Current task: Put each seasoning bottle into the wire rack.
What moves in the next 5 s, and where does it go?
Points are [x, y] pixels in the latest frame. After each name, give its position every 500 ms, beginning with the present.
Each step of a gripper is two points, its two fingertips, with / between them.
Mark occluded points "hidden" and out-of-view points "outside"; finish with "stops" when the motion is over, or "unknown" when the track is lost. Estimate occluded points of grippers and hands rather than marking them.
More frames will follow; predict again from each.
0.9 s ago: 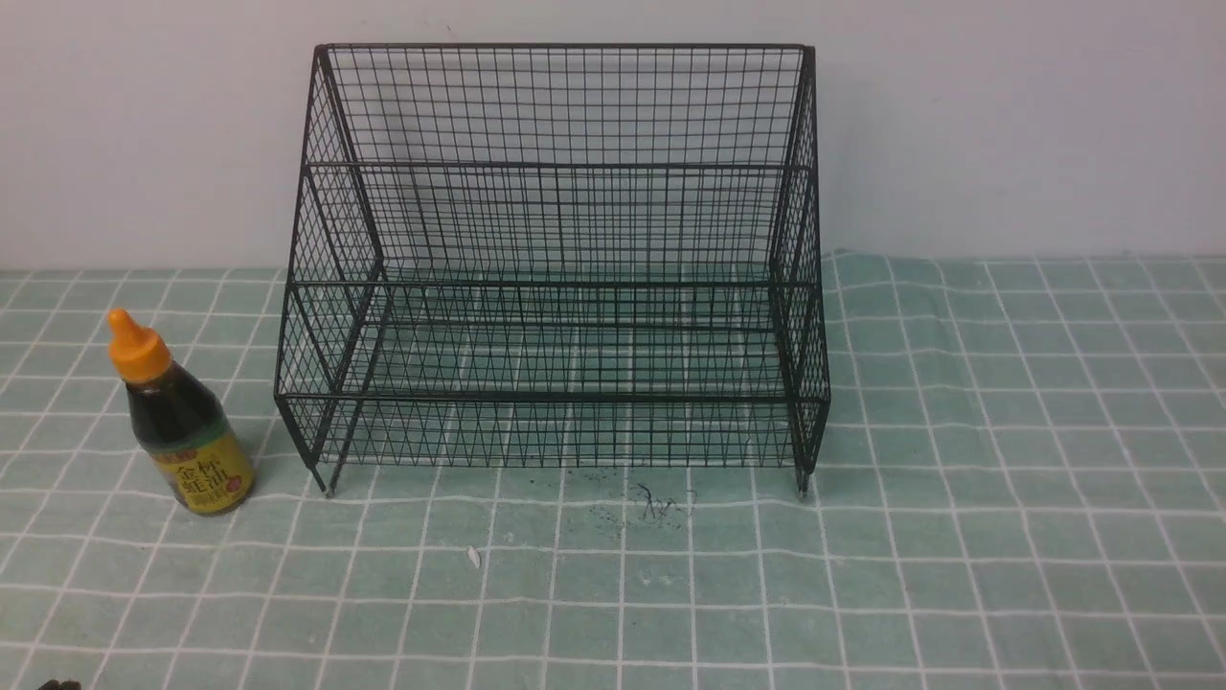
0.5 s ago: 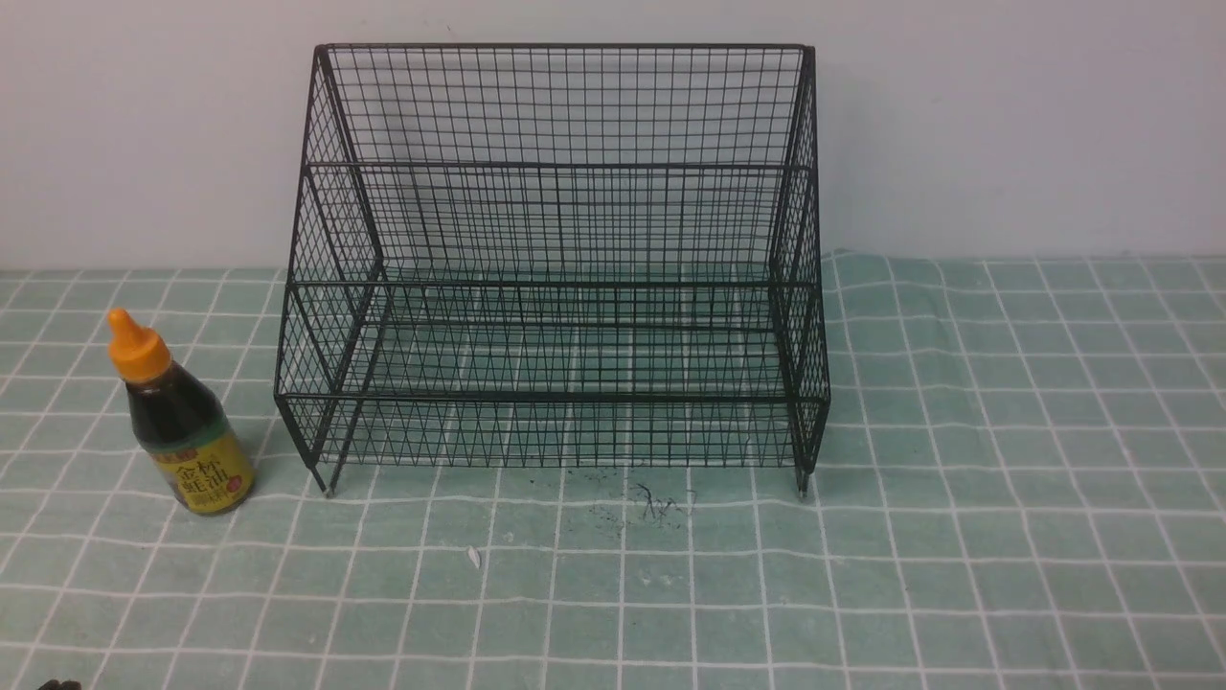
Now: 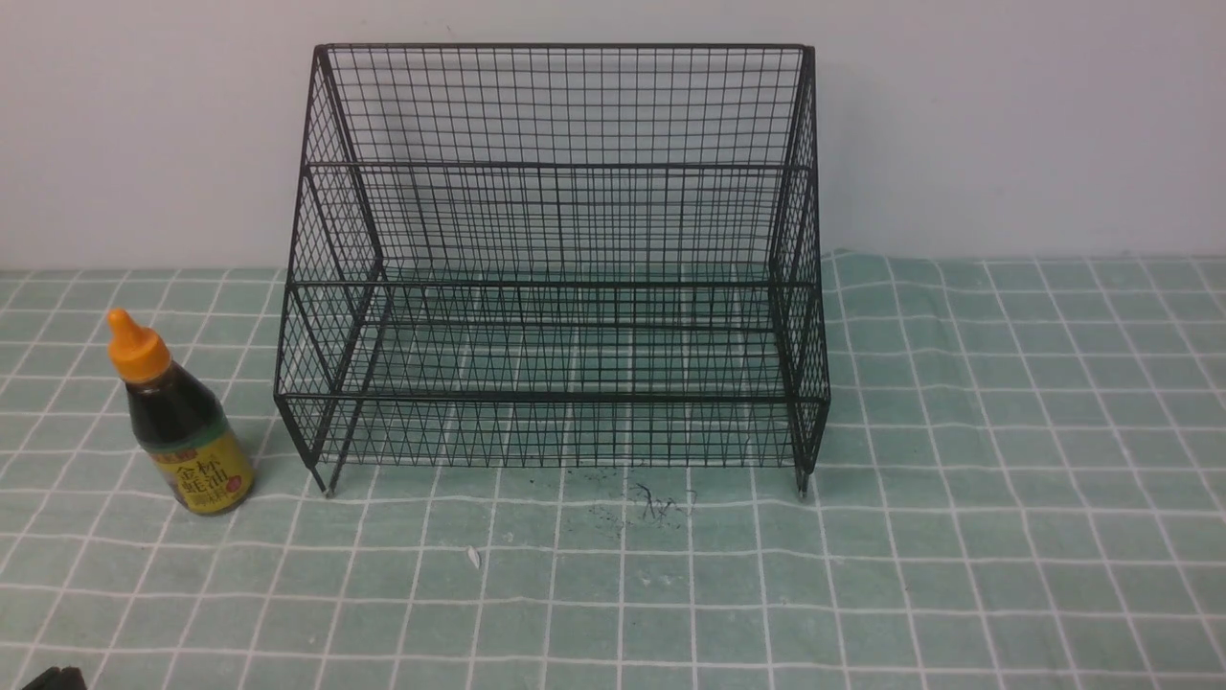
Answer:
dark sauce bottle with orange cap: [186, 424] [186, 424] [186, 424] [186, 424] [201, 378] [227, 301] [252, 224] [305, 244] [376, 328] [388, 346] [393, 353]
robot's left gripper: outside outside [58, 489]/[58, 489] [46, 269]/[51, 269] [52, 294]/[157, 319] [121, 363]/[167, 372] [35, 147]/[95, 156] [300, 190]/[349, 203] [332, 257]/[377, 268] [351, 293]/[410, 308] [268, 139]/[312, 147]

